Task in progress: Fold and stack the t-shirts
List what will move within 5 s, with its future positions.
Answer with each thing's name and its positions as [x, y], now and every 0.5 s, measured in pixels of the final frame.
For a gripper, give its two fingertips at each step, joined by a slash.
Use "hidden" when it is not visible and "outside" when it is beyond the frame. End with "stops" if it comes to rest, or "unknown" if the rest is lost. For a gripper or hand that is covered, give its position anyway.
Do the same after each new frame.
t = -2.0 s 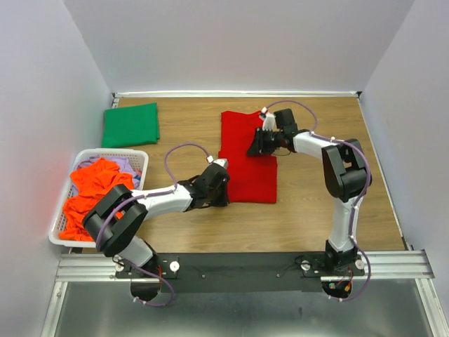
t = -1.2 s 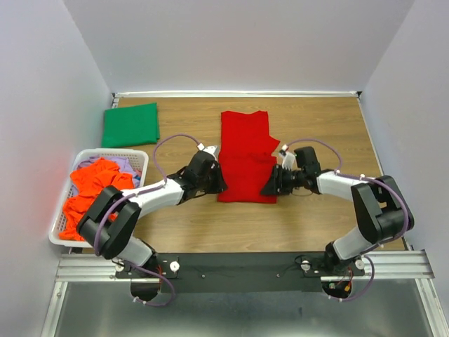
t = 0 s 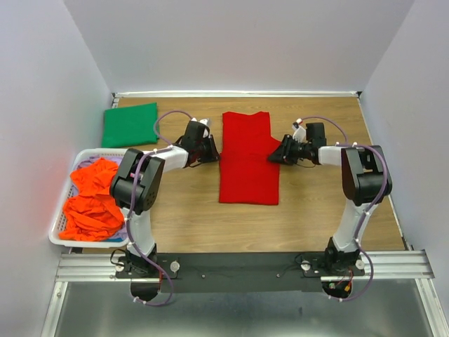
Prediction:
red t-shirt: [249, 159] [249, 159] [249, 159] [249, 159] [249, 158] [248, 158] [248, 158] [247, 167] [243, 193] [239, 182] [238, 176]
robot's left gripper: [218, 158]/[220, 158] [203, 154]/[211, 153] [203, 196]/[216, 197] [205, 195]/[218, 197] [205, 197]/[219, 198] [212, 197]/[222, 198] [221, 196]/[228, 197] [223, 208]/[223, 208] [222, 229]/[222, 229] [211, 193]/[211, 193] [213, 165]/[213, 165]
robot's right gripper: [268, 159]/[271, 161] [267, 153]/[281, 156] [272, 200]/[284, 202] [274, 202]/[281, 204] [274, 201]/[274, 201] [273, 201]/[273, 201] [273, 200]/[273, 200] [278, 211]/[278, 211] [286, 214]/[286, 214] [268, 172]/[268, 172] [268, 154]/[268, 154]

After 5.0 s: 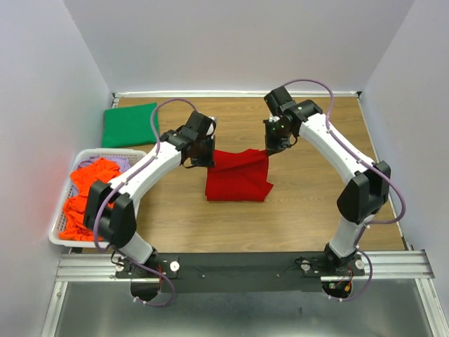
red t-shirt: [238, 176] [236, 172] [236, 170] stops
robot's left gripper: [213, 165]/[213, 165] [212, 156]/[212, 156] [199, 149]/[212, 149] [211, 153]/[218, 153] [218, 144]/[223, 143] [211, 141]/[220, 140] [210, 181]/[216, 180] [197, 170]/[207, 169] [199, 174]/[209, 173] [205, 182]/[216, 182] [207, 181]/[217, 180]
robot's right gripper: [268, 154]/[268, 154] [265, 151]/[265, 151] [262, 146]/[271, 146] [246, 158]/[253, 158] [249, 144]/[254, 145] [246, 146]/[250, 148] [246, 184]/[249, 187] [255, 168]/[266, 172] [255, 182]/[270, 187] [248, 181]/[259, 184] [249, 188]/[249, 188]

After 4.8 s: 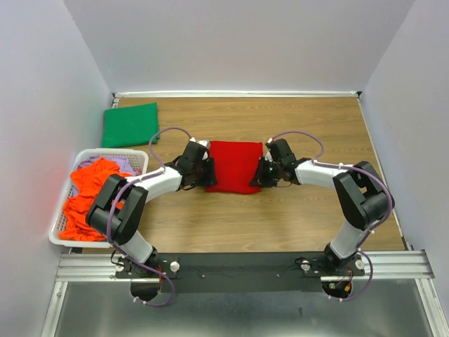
red t-shirt: [235, 167] [234, 169] [234, 170] [234, 170] [236, 170] [243, 168] stops
robot's left gripper: [207, 182]/[217, 182] [205, 184]/[215, 184] [199, 174]/[210, 173] [204, 169]/[211, 168] [202, 184]/[208, 184] [201, 186]/[210, 185] [171, 166]/[189, 161] [159, 172]/[178, 166] [163, 172]/[181, 167] [182, 173]/[198, 169] [208, 171]/[222, 165]
robot's right gripper: [250, 185]/[252, 185] [247, 187]/[254, 190] [255, 182]/[269, 186] [254, 179]/[264, 182] [244, 175]/[250, 177] [257, 176]/[265, 179] [225, 183]/[238, 177] [209, 194]/[217, 187] [219, 190]/[219, 190] [223, 187]/[223, 187] [228, 184]/[228, 184]

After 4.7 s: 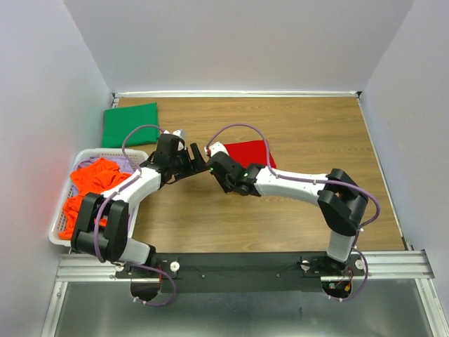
red t-shirt: [246, 167] [246, 167] [246, 167] [244, 163] [230, 142] [188, 121] [158, 115] [142, 118] [135, 120] stops
robot's left gripper: [193, 172]/[209, 167] [216, 176]/[230, 170] [224, 180]/[234, 174] [230, 175]/[230, 175] [214, 143]/[214, 143] [166, 118]/[166, 118] [141, 110]/[141, 110] [118, 113]/[118, 113] [109, 125]/[115, 125] [94, 126]/[104, 124] [108, 99]/[127, 92]
robot's right gripper: [225, 181]/[225, 181] [228, 183]/[228, 183] [228, 183]/[228, 183] [225, 187]/[229, 185] [239, 193]/[257, 183] [245, 190]/[265, 180] [237, 183]/[258, 173] [238, 177]/[259, 166] [240, 178]/[260, 167] [252, 165]/[275, 158] [314, 137]/[339, 144]

